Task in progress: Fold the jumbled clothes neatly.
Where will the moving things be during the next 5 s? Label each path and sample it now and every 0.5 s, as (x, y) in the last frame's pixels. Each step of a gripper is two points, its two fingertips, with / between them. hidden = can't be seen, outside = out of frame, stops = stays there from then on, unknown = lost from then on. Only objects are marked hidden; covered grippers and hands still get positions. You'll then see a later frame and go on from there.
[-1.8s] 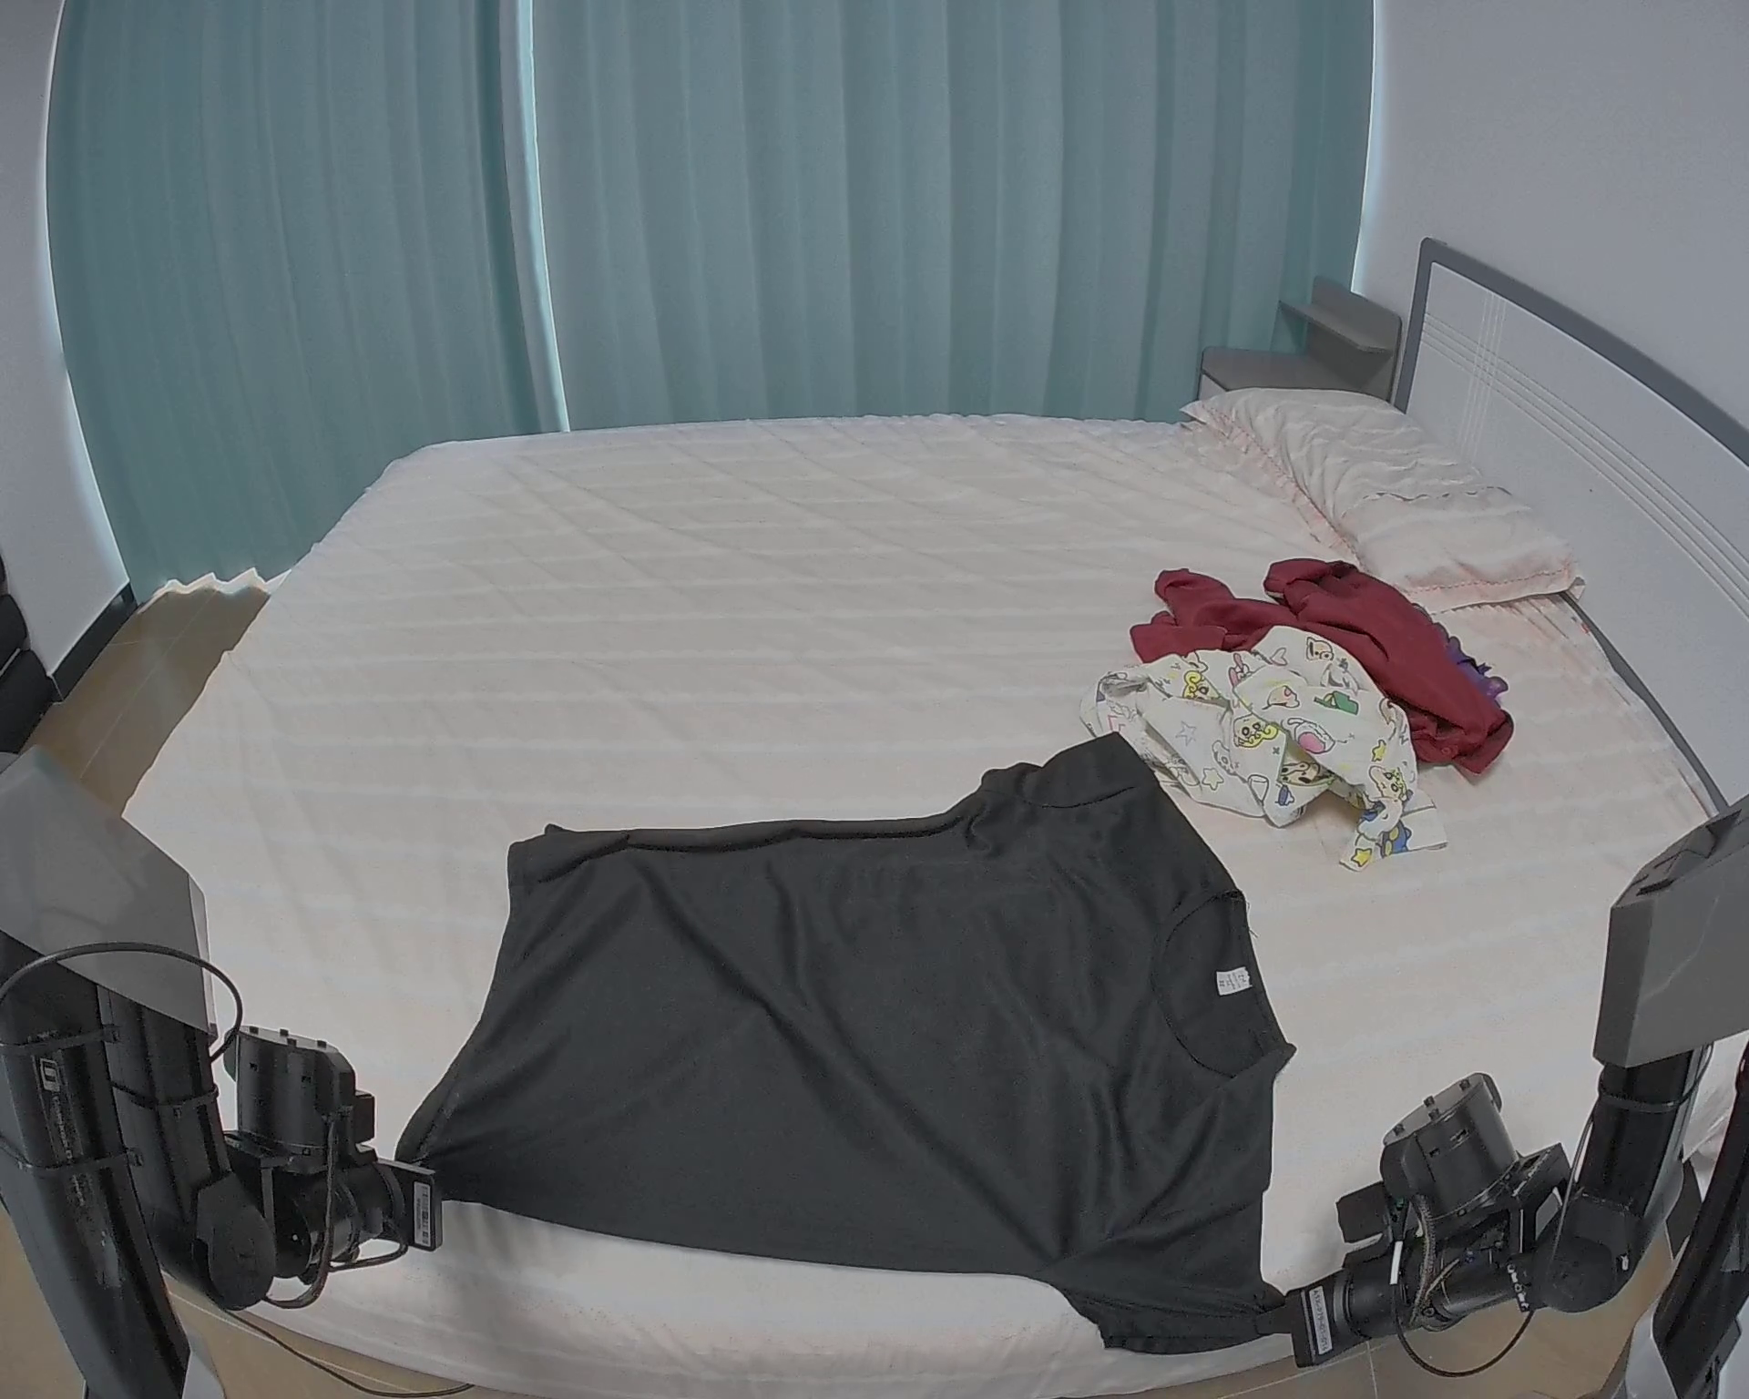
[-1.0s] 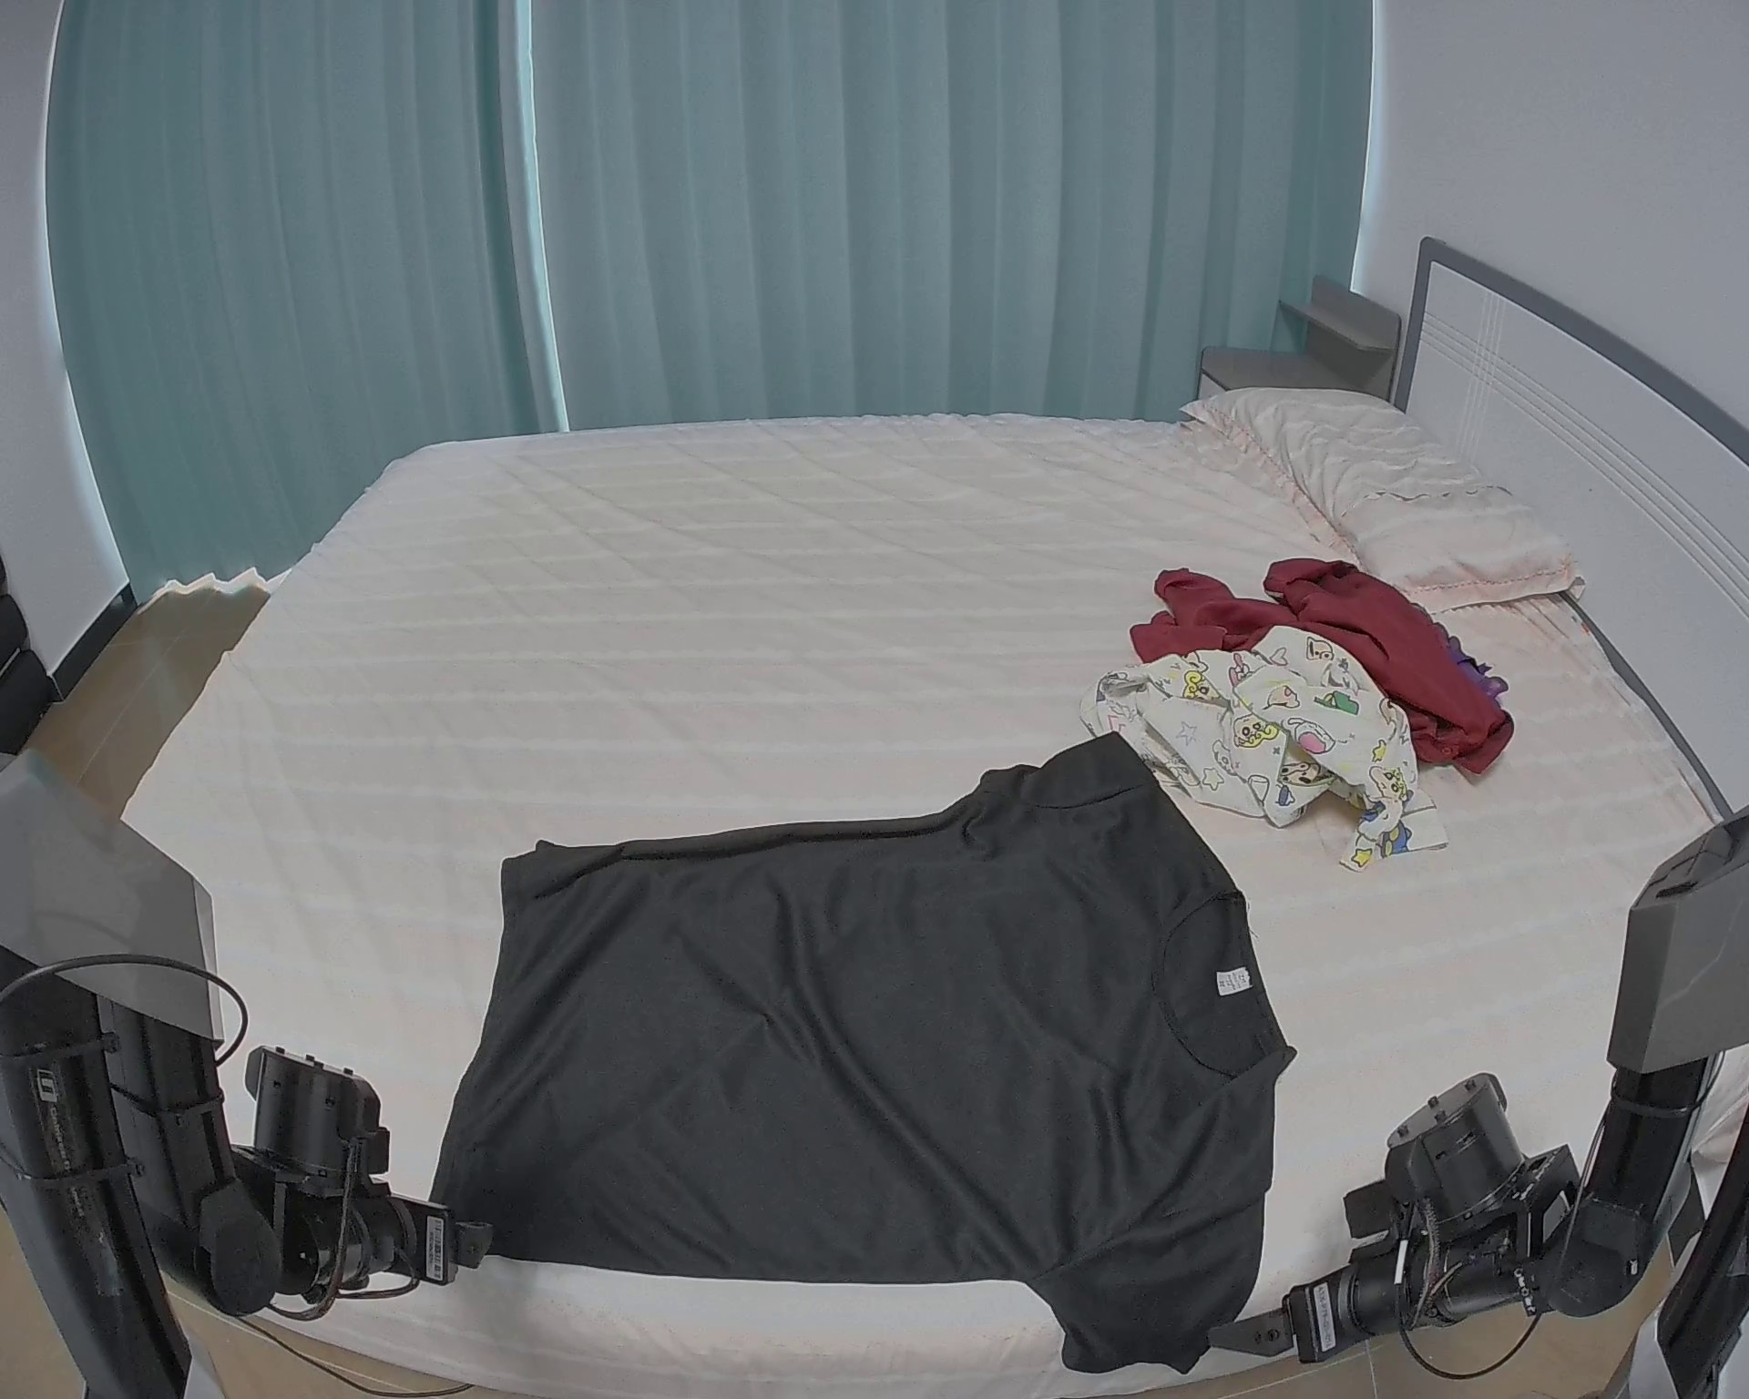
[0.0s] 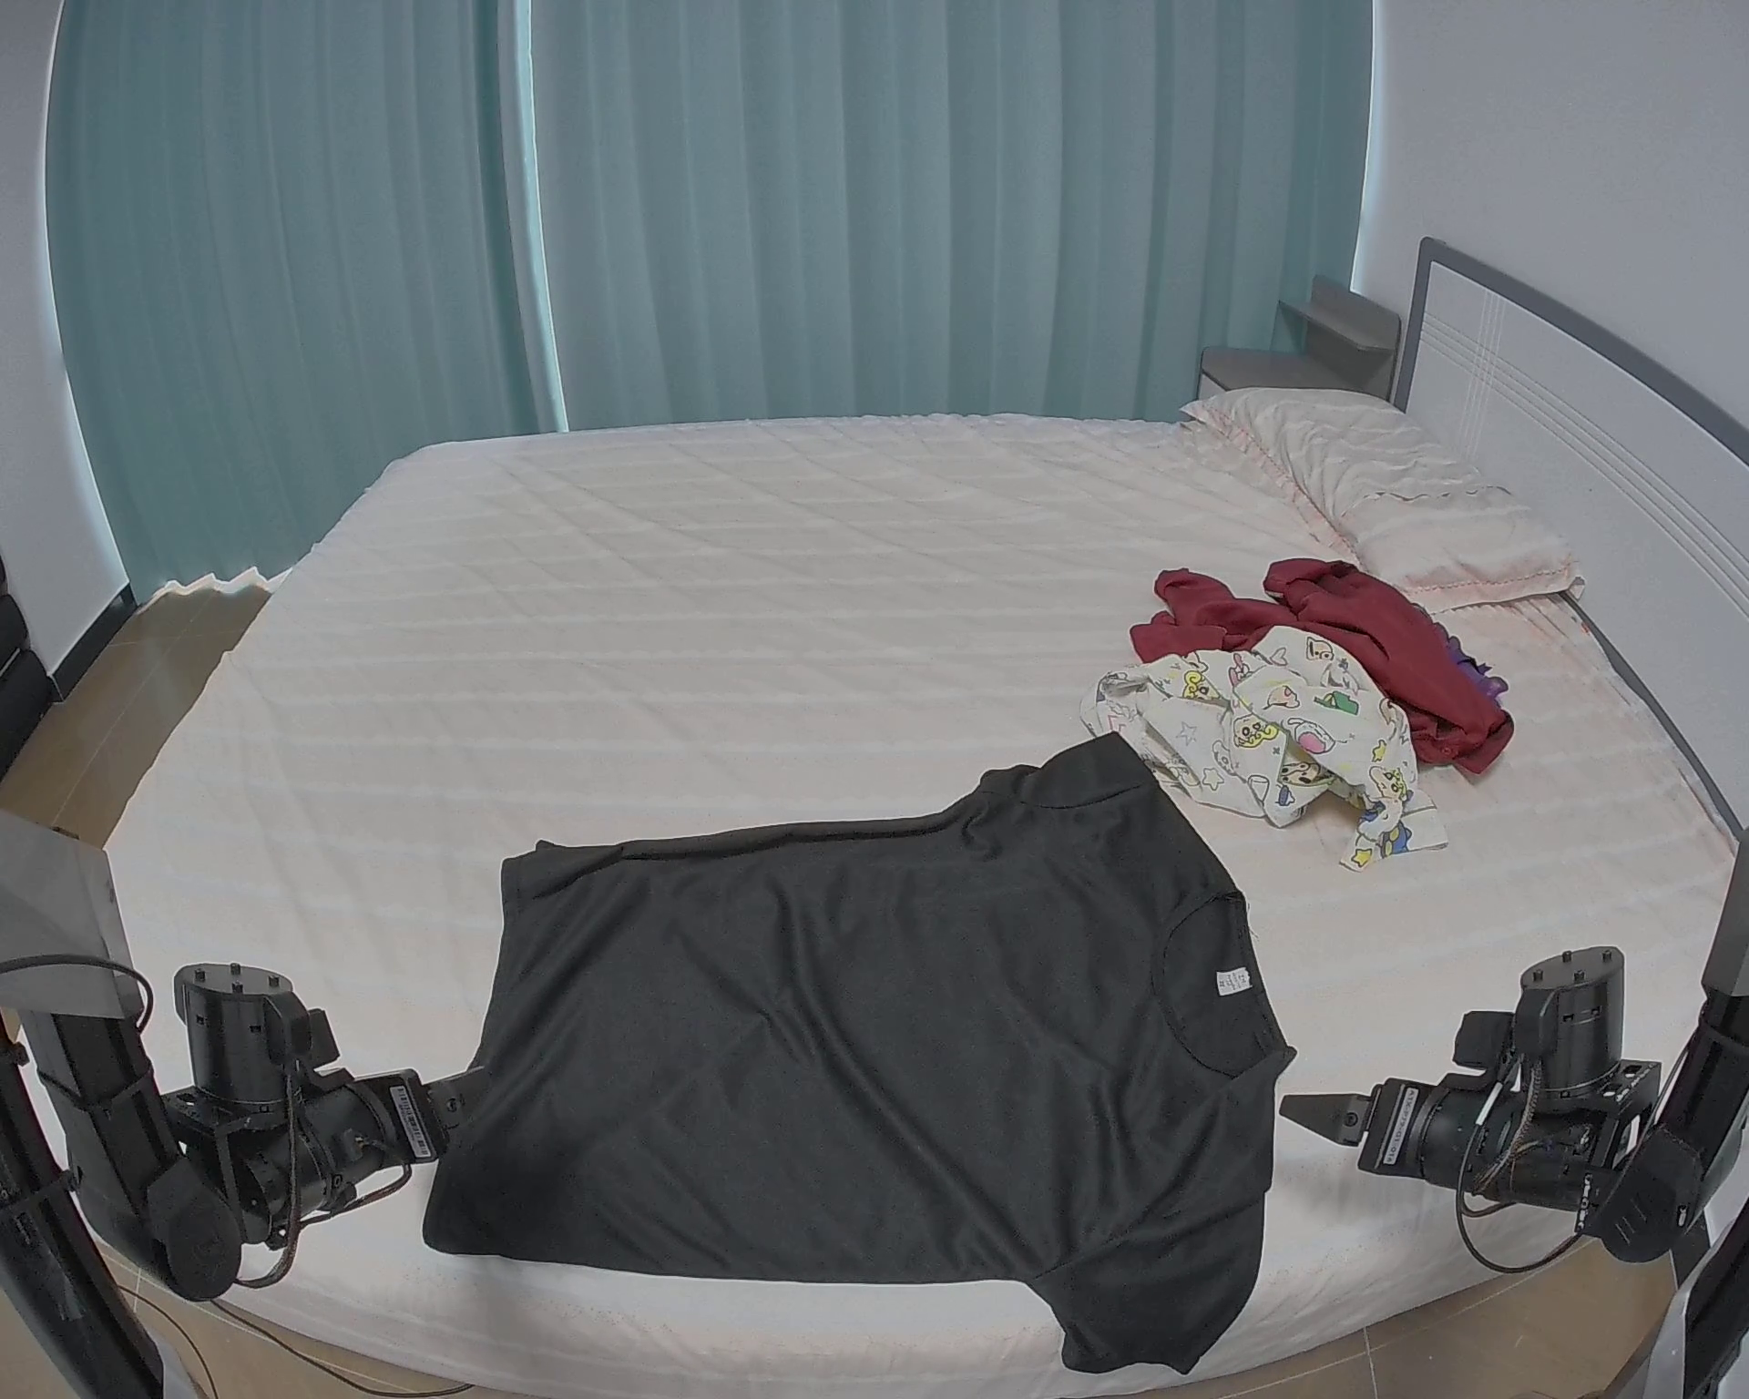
black T-shirt: (894, 1055) (896, 1101) (907, 1112) (937, 1124) (948, 1145) stops
robot's left gripper: (366, 1095)/(479, 1078) (379, 1109)/(490, 1091) (385, 1124)/(497, 1107) (382, 1117)/(495, 1097) (394, 1051)/(507, 1027) (435, 947)/(539, 905) (504, 944)/(597, 894) (535, 969)/(585, 943) (548, 952)/(553, 949) (527, 973)/(532, 970) (518, 976)/(523, 973)
robot's right gripper: (1288, 1100)/(1382, 1117) (1283, 1112)/(1377, 1127) (1278, 1115)/(1372, 1130) (1268, 1107)/(1364, 1120) (1263, 1115)/(1358, 1127) (1258, 1121)/(1354, 1133) (1243, 1122)/(1341, 1131) (1230, 1024)/(1324, 1046) (1205, 852)/(1294, 894) (1195, 843)/(1280, 875) (1204, 857)/(1213, 861)

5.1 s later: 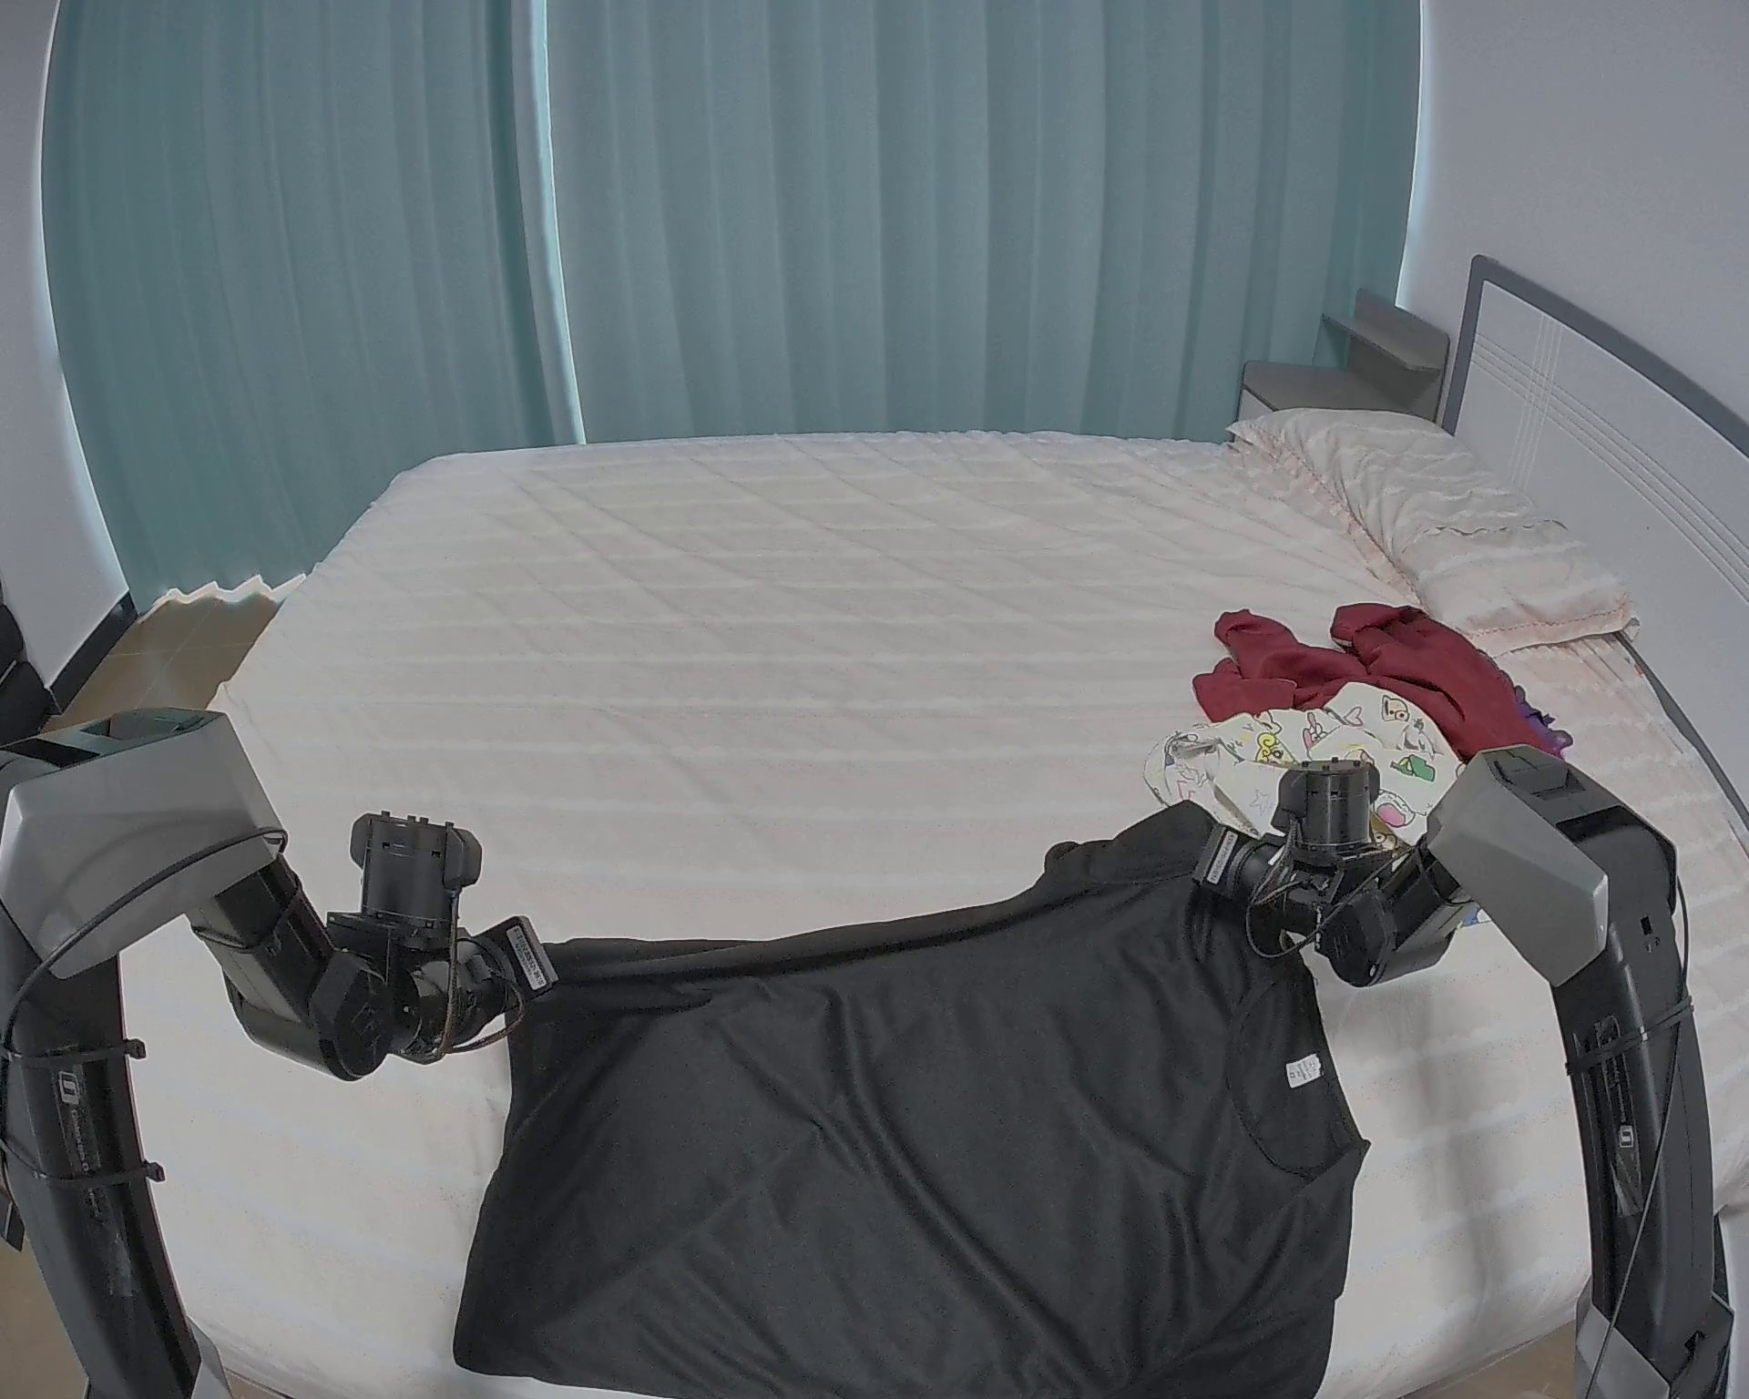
black T-shirt: (946, 1156) (932, 1115) (925, 1091) (935, 1109) (935, 1117) (935, 1120) (935, 1089) (933, 1025) (932, 1002) stops
robot's left gripper: (516, 973)/(522, 970) (472, 898)/(478, 895) (483, 853)/(488, 850) (513, 893)/(518, 889) (477, 930)/(562, 875) (422, 979)/(514, 925) (425, 1141)/(528, 1094) (434, 1184)/(539, 1142) (468, 1124)/(573, 1079) (483, 1218)/(585, 1171) (478, 1171)/(576, 1120)
robot's right gripper: (1210, 853)/(1215, 855) (1257, 776)/(1262, 779) (1260, 755)/(1264, 758) (1226, 801)/(1231, 804) (1213, 800)/(1289, 840) (1261, 854)/(1338, 901) (1297, 958)/(1370, 1024) (1303, 949)/(1368, 1017) (1291, 977)/(1358, 1042) stops

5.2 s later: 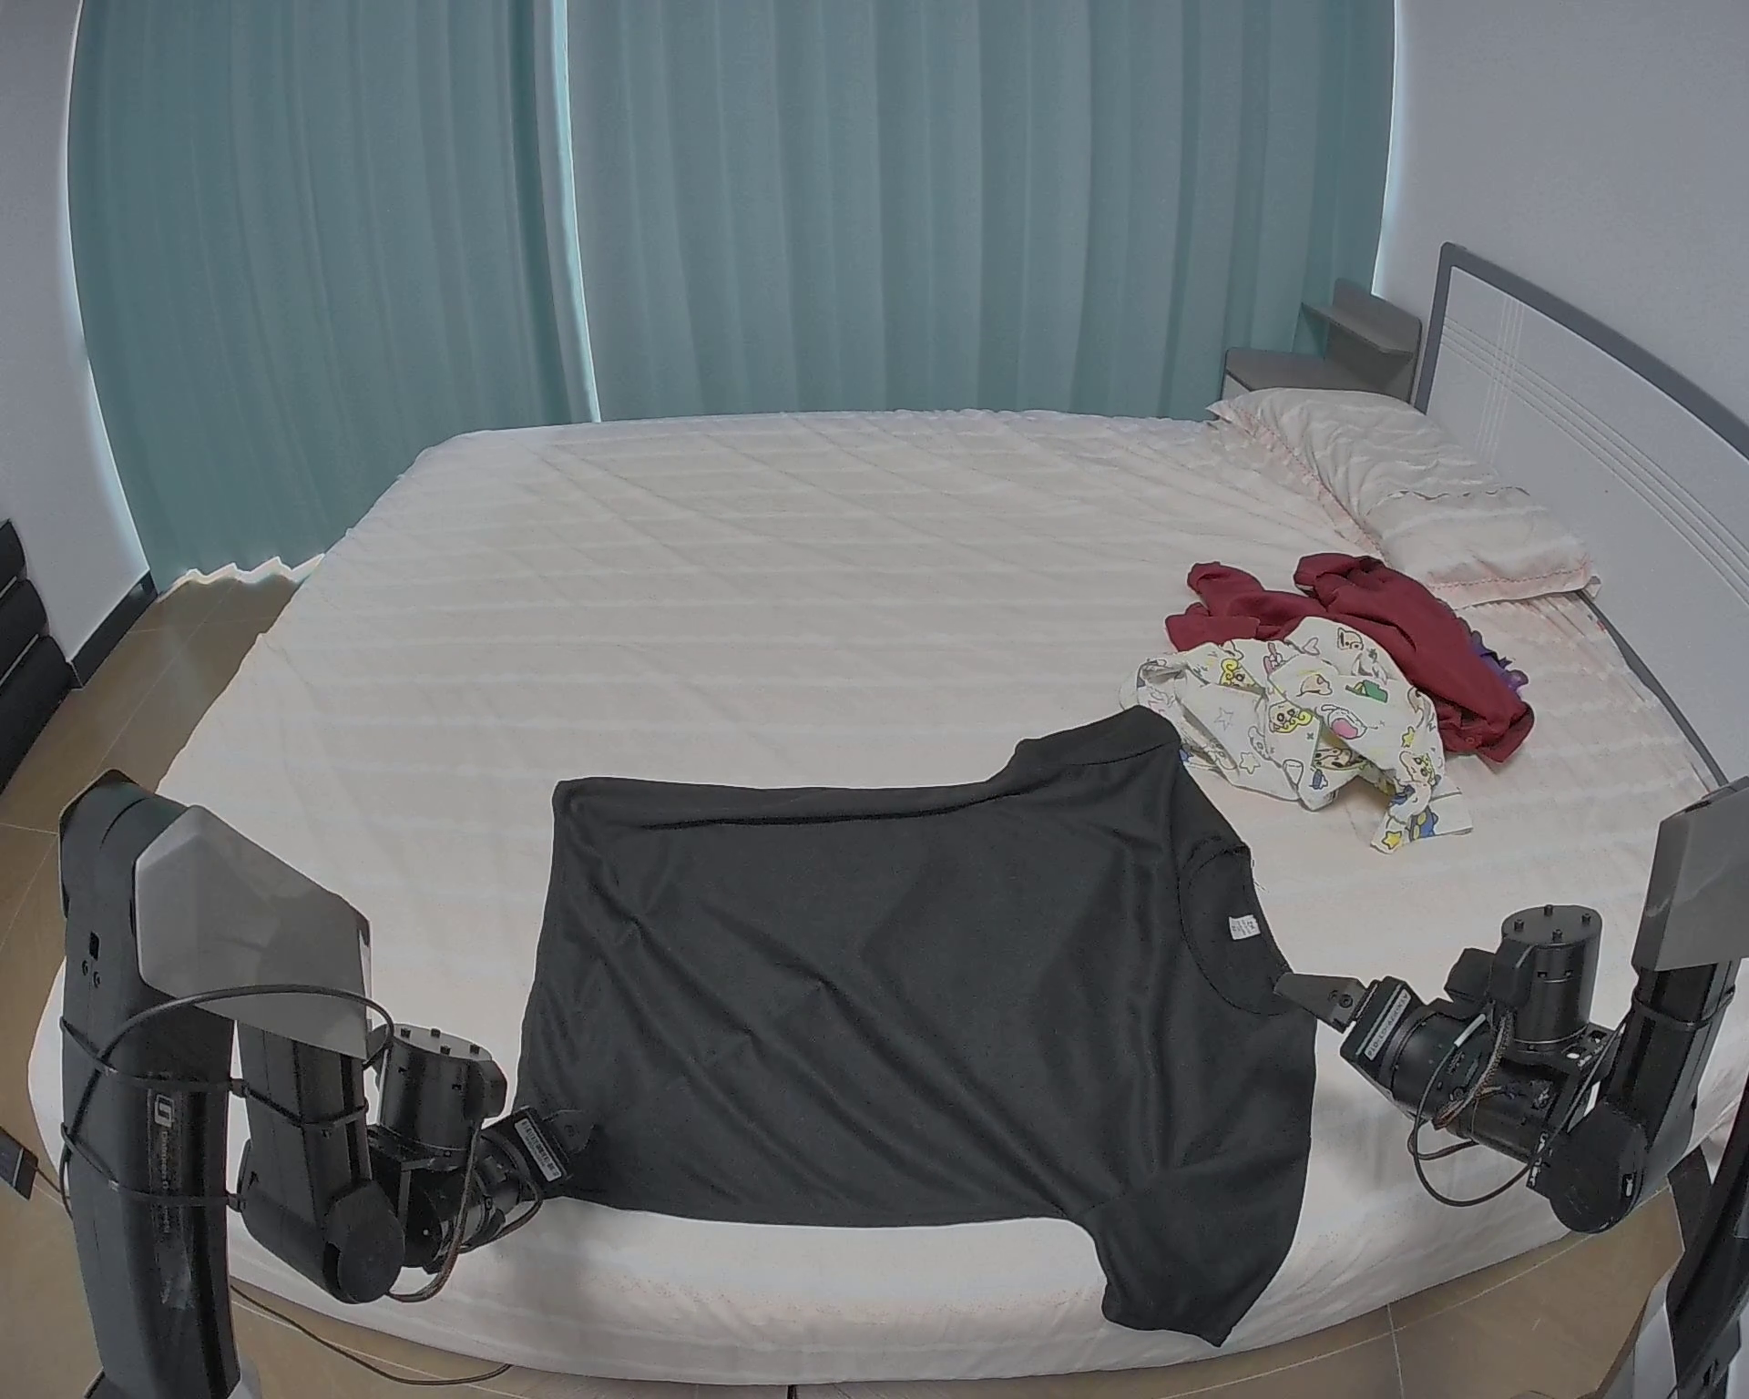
black T-shirt: (932, 1000) (931, 1000) (926, 1000) (917, 996) (899, 973) (899, 973) (899, 973) (899, 973) (900, 976) (904, 984) (905, 1016)
robot's left gripper: (482, 1171)/(581, 1122) (524, 1172)/(532, 1168) (501, 1182)/(508, 1178) (497, 1187)/(503, 1184) (490, 1199)/(496, 1196) (490, 1203)/(496, 1201) (490, 1204)/(496, 1201) (490, 1204)/(496, 1201) (490, 1204)/(496, 1201) (487, 1203)/(493, 1200) (469, 1214)/(475, 1212)
robot's right gripper: (1286, 981)/(1353, 1045) (1277, 1020)/(1354, 1071) (1244, 1063)/(1332, 1089) (1262, 1022)/(1267, 1023) (1236, 946)/(1248, 949) (1260, 893)/(1340, 923) (1217, 1036)/(1296, 1071) (1151, 1193)/(1250, 1206) (1159, 1199)/(1219, 1206) (1252, 1195)/(1257, 1197) (1305, 1281)/(1310, 1281)

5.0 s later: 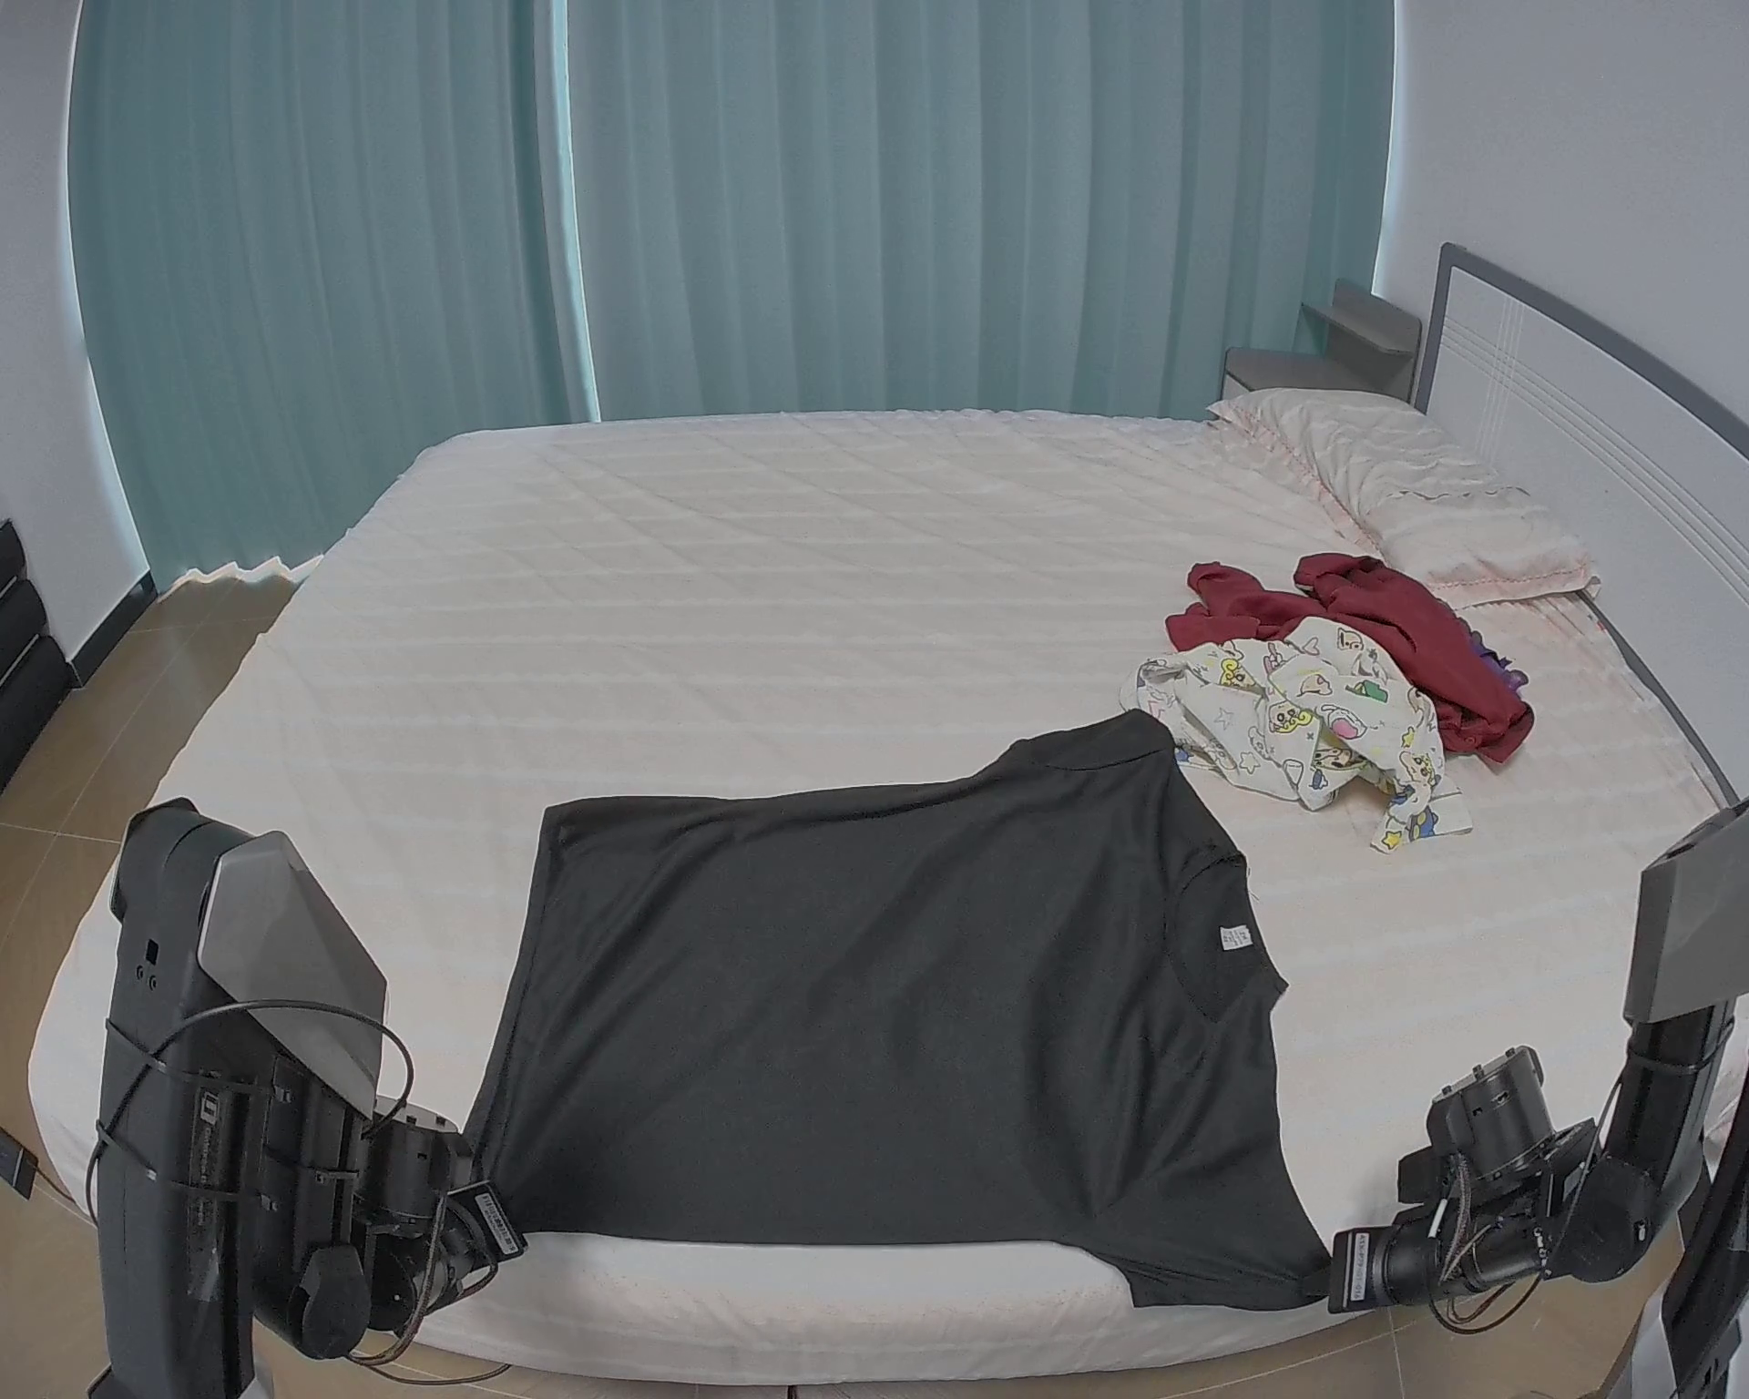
black T-shirt: (905, 1019) (905, 1030) (899, 1077) (899, 1101) (894, 1074) (885, 1043) (883, 1030) stops
robot's left gripper: (468, 1215)/(474, 1213) (456, 1216)/(463, 1215) (434, 1269)/(442, 1268) (425, 1301)/(433, 1301) (443, 1214)/(451, 1213) (431, 1116)/(439, 1114) (452, 1066)/(459, 1064) (475, 1063)/(482, 1060) (494, 1066)/(501, 1064) (437, 1086)/(540, 1047) (386, 1098)/(474, 1032)
robot's right gripper: (1309, 1284)/(1315, 1284) (1329, 1291)/(1335, 1290) (1344, 1311)/(1350, 1310) (1359, 1321)/(1365, 1319) (1343, 1202)/(1349, 1201) (1294, 1045)/(1301, 1045) (1265, 974)/(1271, 974) (1246, 957)/(1253, 958) (1214, 957)/(1221, 960) (1180, 937)/(1267, 993) (1196, 925)/(1271, 1003)

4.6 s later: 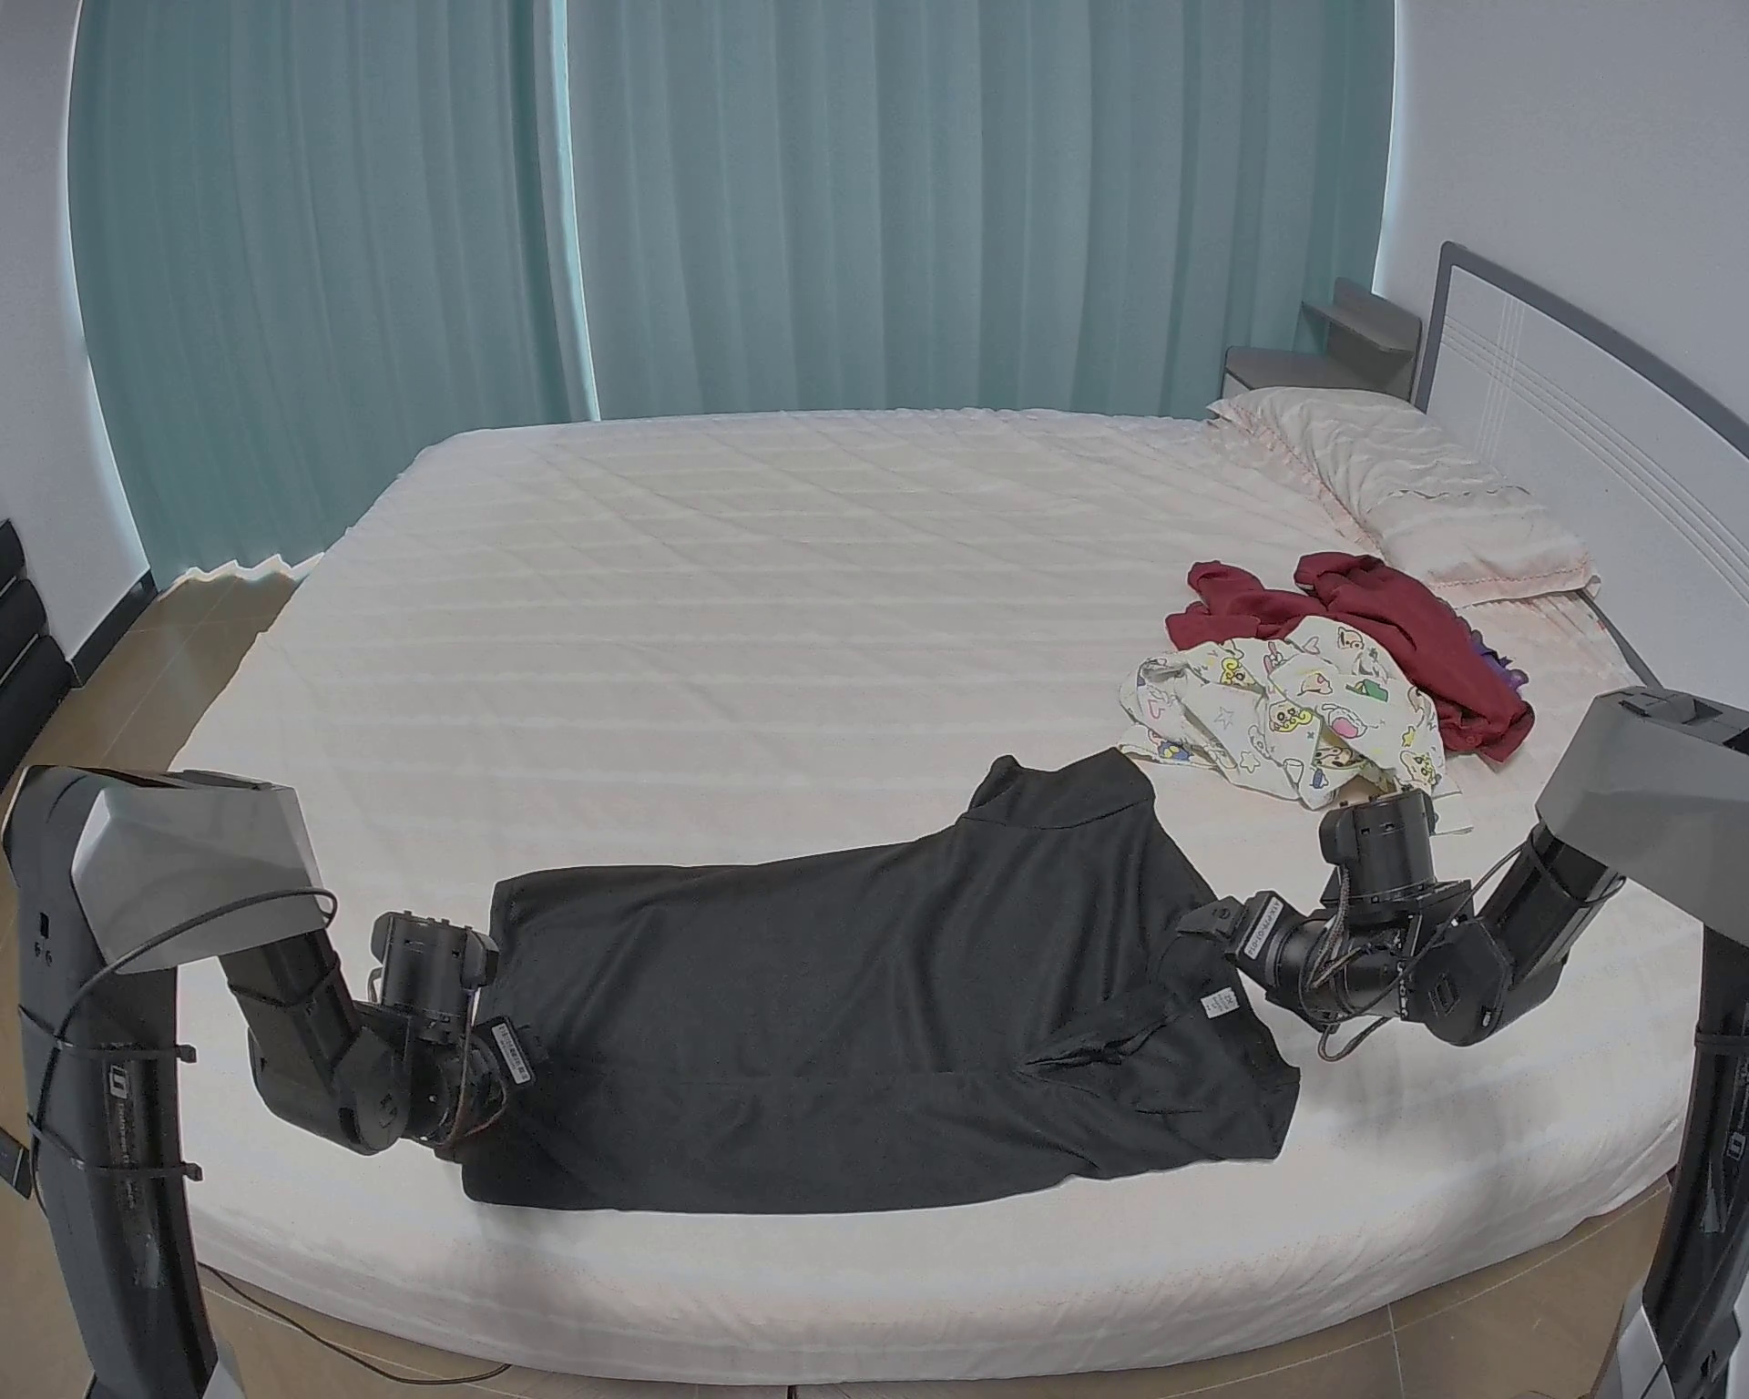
robot's left gripper: (429, 1084)/(531, 1043) (393, 1108)/(478, 1036) (432, 1106)/(514, 1031) (434, 1127)/(518, 1055) (435, 1131)/(519, 1059) (436, 1134)/(519, 1062) (435, 1144)/(519, 1074) (435, 1146)/(520, 1076) (436, 1149)/(522, 1080) (442, 1159)/(529, 1091) (443, 1160)/(530, 1092)
robot's right gripper: (1187, 925)/(1270, 990) (1190, 925)/(1265, 1001) (1144, 931)/(1221, 1002) (1201, 967)/(1205, 971) (1232, 942)/(1236, 946) (1264, 1000)/(1270, 1004) (1280, 1083)/(1286, 1085) (1218, 1105)/(1333, 1131) (1158, 1049)/(1267, 1078) (1150, 1064)/(1251, 1086) (1220, 1057)/(1225, 1058)

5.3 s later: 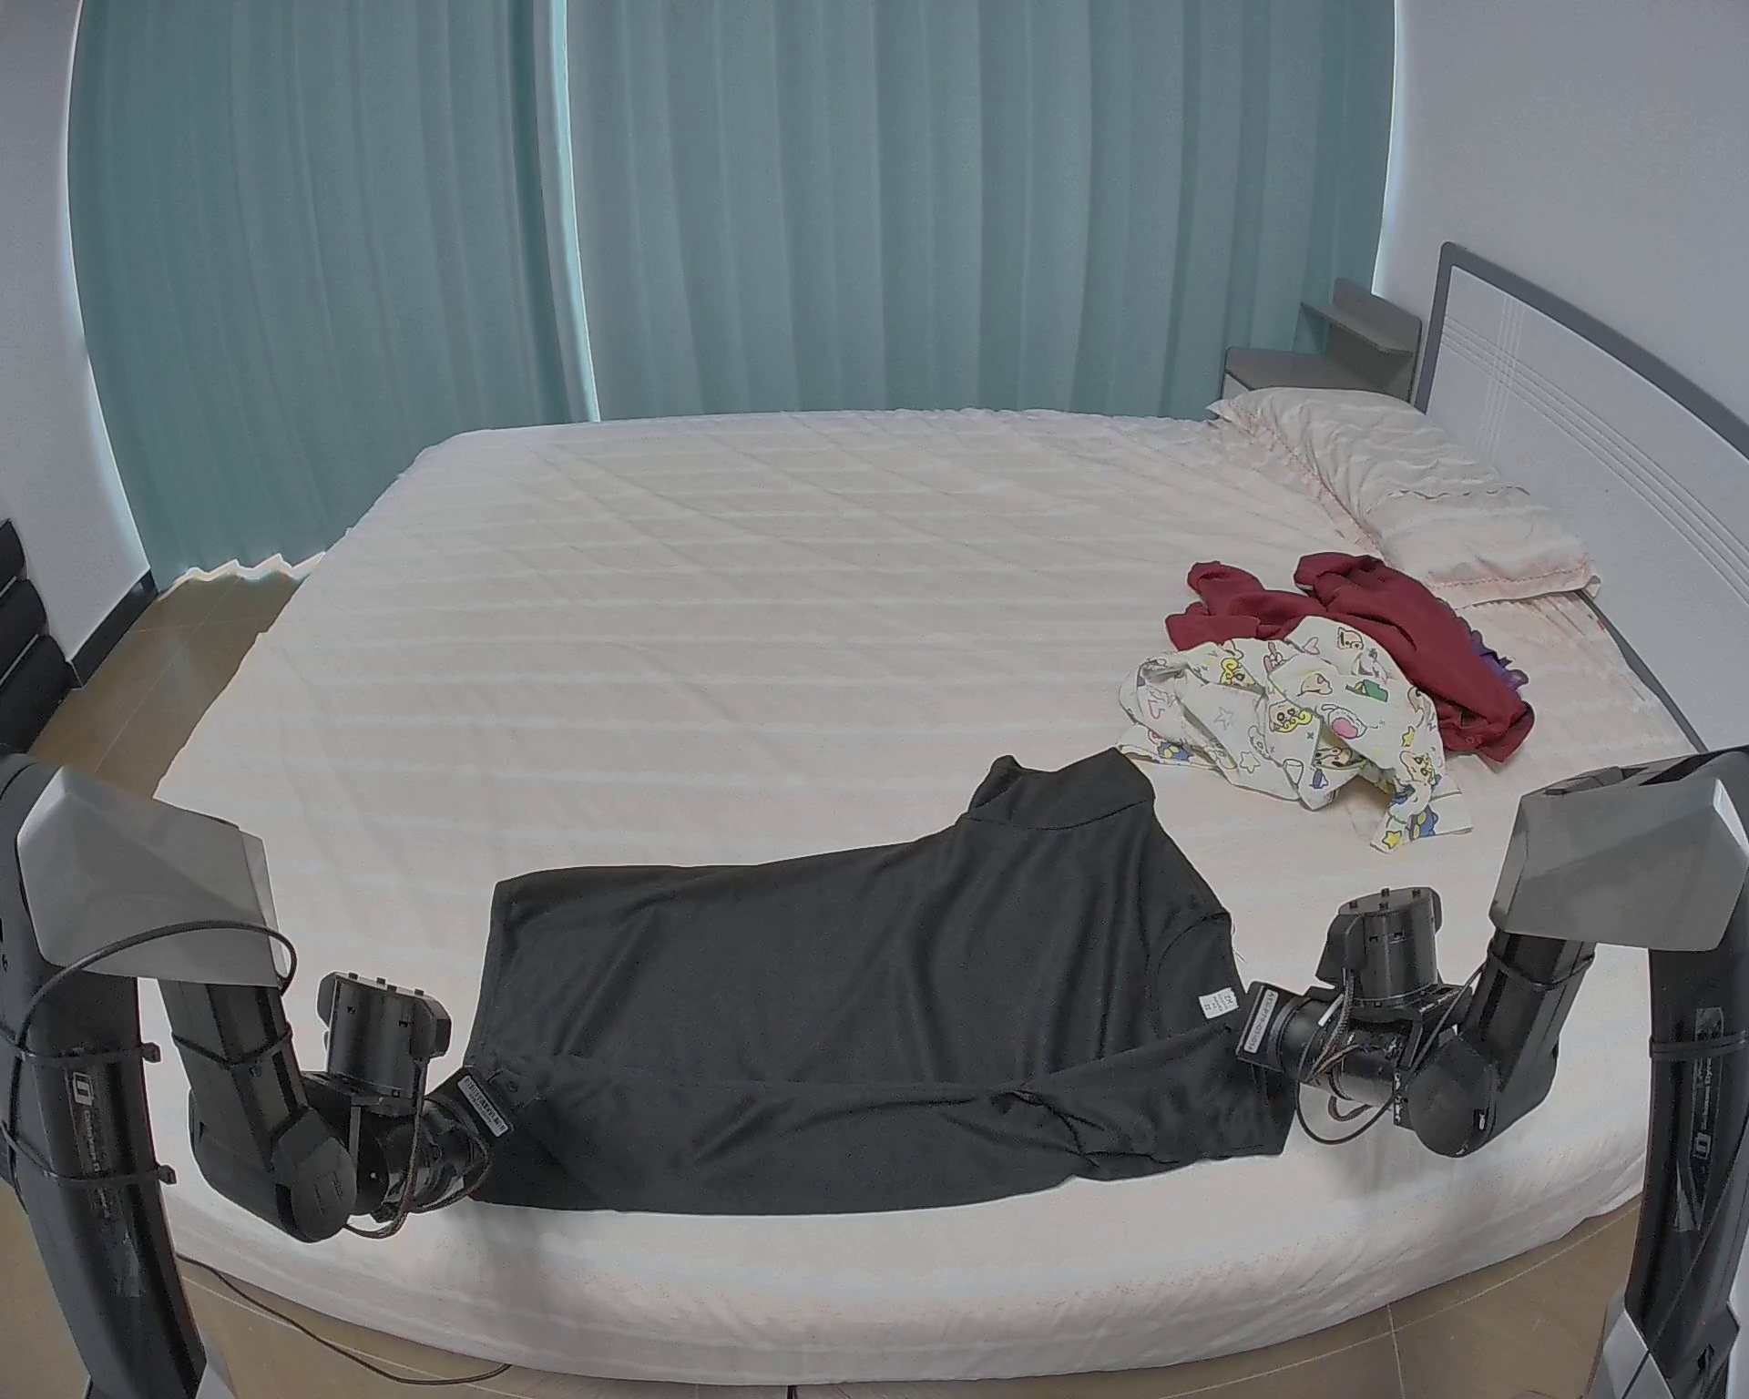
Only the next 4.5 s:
robot's left gripper: (442, 1160)/(529, 1093) (423, 1128)/(503, 1054) (445, 1074)/(532, 1016) (468, 1039)/(564, 1027) (476, 1048)/(569, 1043) (496, 1058)/(546, 1055) (495, 1044)/(501, 1043) stops
robot's right gripper: (1234, 1016)/(1239, 1018) (1239, 998)/(1247, 1001) (1199, 985)/(1291, 1020) (1212, 1006)/(1304, 1038) (1216, 1020)/(1309, 1050) (1215, 1019)/(1307, 1049) (1204, 1025)/(1292, 1041) (1162, 1035)/(1246, 1039) (1159, 1038)/(1239, 1044) (1183, 1032)/(1210, 1034)

